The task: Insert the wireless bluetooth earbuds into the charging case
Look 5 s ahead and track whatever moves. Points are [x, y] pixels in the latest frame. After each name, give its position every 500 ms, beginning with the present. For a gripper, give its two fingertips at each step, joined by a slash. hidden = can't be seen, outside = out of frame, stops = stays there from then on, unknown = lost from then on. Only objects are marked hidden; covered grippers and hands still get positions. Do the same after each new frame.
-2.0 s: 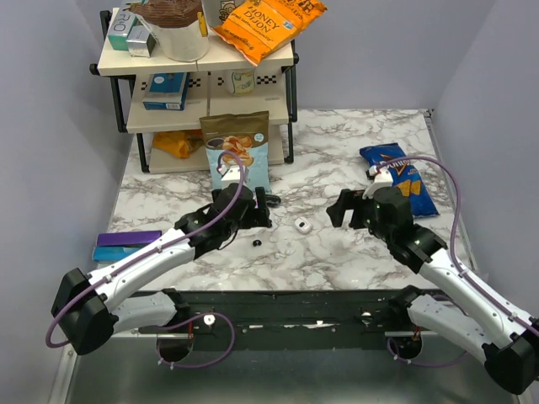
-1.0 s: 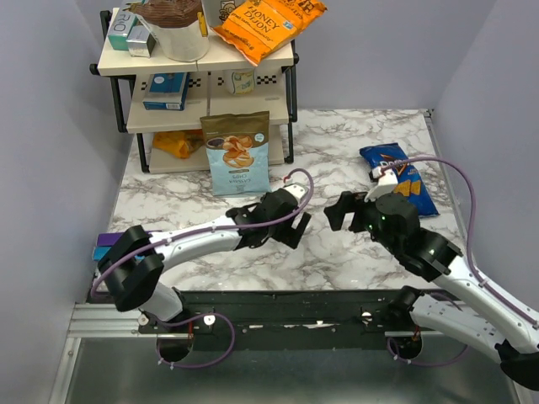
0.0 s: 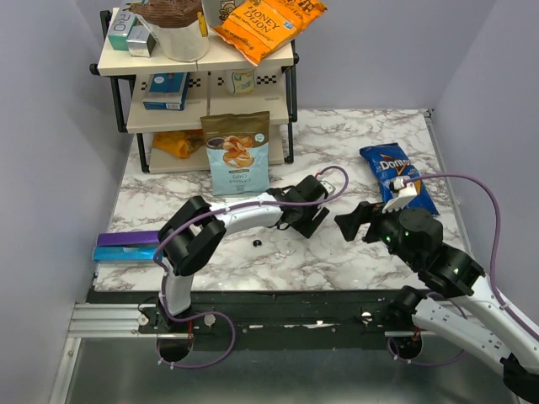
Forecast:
robot's left gripper: [294, 218]/[310, 231] [294, 219]/[309, 231] [294, 220]/[309, 232] [296, 221]/[308, 231] [292, 214]/[304, 224] [278, 216]/[290, 229] [278, 215]/[290, 230] [278, 220]/[290, 235] stops
robot's right gripper: [337, 216]/[363, 212] [337, 216]/[363, 213] [337, 219]/[363, 216] [338, 221]/[364, 218] [342, 211]/[369, 209] [314, 210]/[337, 199] [294, 221]/[313, 207] [281, 227]/[299, 213] [282, 228]/[301, 214] [287, 223]/[307, 210] [285, 224]/[298, 214]

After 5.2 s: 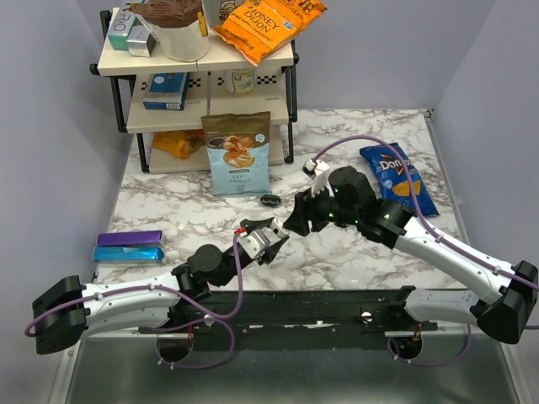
white charging case: [280, 227] [279, 227] [279, 227] [281, 228] [287, 227] [292, 226] [292, 227] [293, 229] [293, 228] [297, 224] [303, 216]
robot's left gripper: [276, 219]/[289, 235] [276, 220]/[288, 236] [275, 220]/[288, 236] [275, 221]/[288, 236] [274, 214]/[296, 236] [282, 218]/[293, 246] [299, 230]/[300, 256] [296, 222]/[300, 246] [295, 217]/[301, 240] [291, 212]/[301, 236] [280, 212]/[295, 228]
robot's right gripper: [284, 225]/[296, 217] [283, 221]/[291, 215] [282, 221]/[288, 216] [286, 218]/[286, 218] [293, 216]/[293, 216] [297, 209]/[297, 209] [294, 211]/[294, 211] [294, 213]/[294, 213] [294, 212]/[294, 212] [299, 208]/[299, 208] [306, 199]/[306, 199]

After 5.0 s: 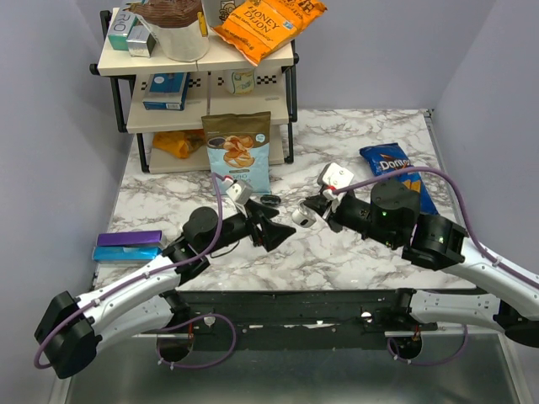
white charging case: [303, 216] [307, 212] [298, 216] [296, 218] [295, 216] [295, 216] [289, 219] [274, 226] [259, 234] [250, 235] [249, 238]
robot's left gripper: [281, 212]/[295, 228] [290, 209]/[300, 233] [296, 206]/[304, 229] [299, 210]/[305, 231] [301, 211]/[306, 229] [303, 219]/[305, 225] [301, 220]/[302, 226] [282, 225]/[285, 232] [265, 238]/[267, 245] [260, 237]/[263, 242] [255, 240]/[257, 246]
robot's right gripper: [306, 199]/[306, 199] [308, 197]/[308, 197] [301, 201]/[301, 201] [298, 203]/[298, 203] [297, 204]/[297, 204] [297, 204]/[297, 204] [295, 208]/[297, 203] [299, 205]/[323, 180] [310, 237]/[318, 230] [291, 256]/[301, 247] [284, 250]/[291, 243]

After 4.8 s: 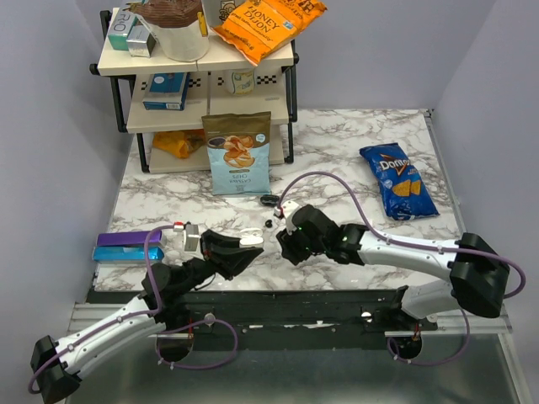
robot's right gripper: [283, 254]/[292, 245] [290, 245]/[290, 245] [291, 253]/[291, 253] [289, 256]/[289, 256] [292, 245]/[292, 245] [285, 238]/[285, 238] [284, 222]/[284, 222] [284, 226]/[284, 226] [290, 238]/[290, 238] [279, 256]/[285, 251] [274, 257]/[279, 250]

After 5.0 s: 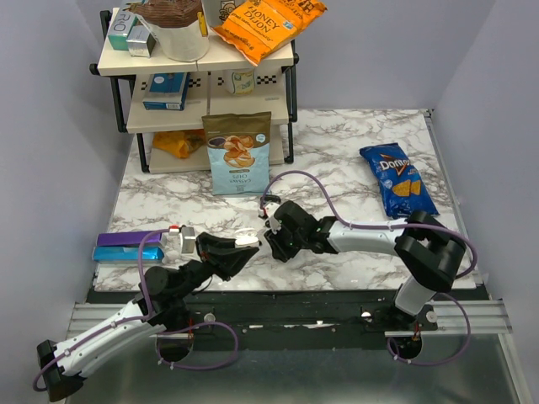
robot's right gripper: [274, 257]/[279, 250] [275, 254]/[277, 252] [297, 244]/[298, 244] [314, 224]/[314, 224] [318, 222]/[330, 223] [317, 231]/[326, 234] [312, 228]/[320, 229] [313, 228]/[329, 228] [313, 230]/[326, 232] stops

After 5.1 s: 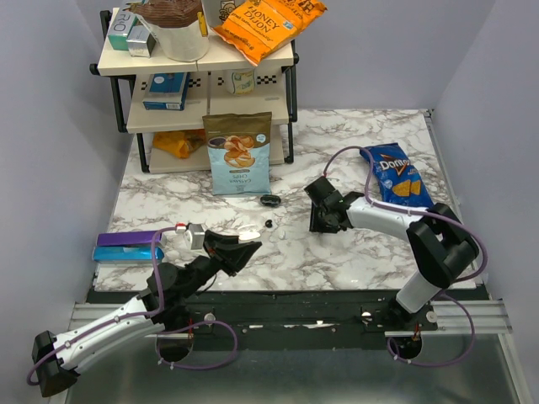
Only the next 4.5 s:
white charging case: [249, 233] [249, 234] [248, 234] [250, 234] [266, 221] [289, 197] [306, 179] [309, 173] [311, 167] [312, 164]
robot's left gripper: [257, 237]/[260, 241] [257, 238]/[260, 242] [256, 238]/[260, 242] [257, 237]/[261, 241] [269, 229]/[273, 234] [299, 195]/[303, 200] [314, 181]/[317, 187] [323, 164]/[325, 171] stops
robot's right gripper: [313, 230]/[322, 231] [316, 231]/[322, 231] [318, 231]/[322, 231] [324, 222]/[328, 221] [319, 174]/[324, 173] [331, 152]/[336, 150] [330, 152]/[335, 149] [326, 143]/[331, 139] [320, 149]/[325, 146] [318, 153]/[323, 150]

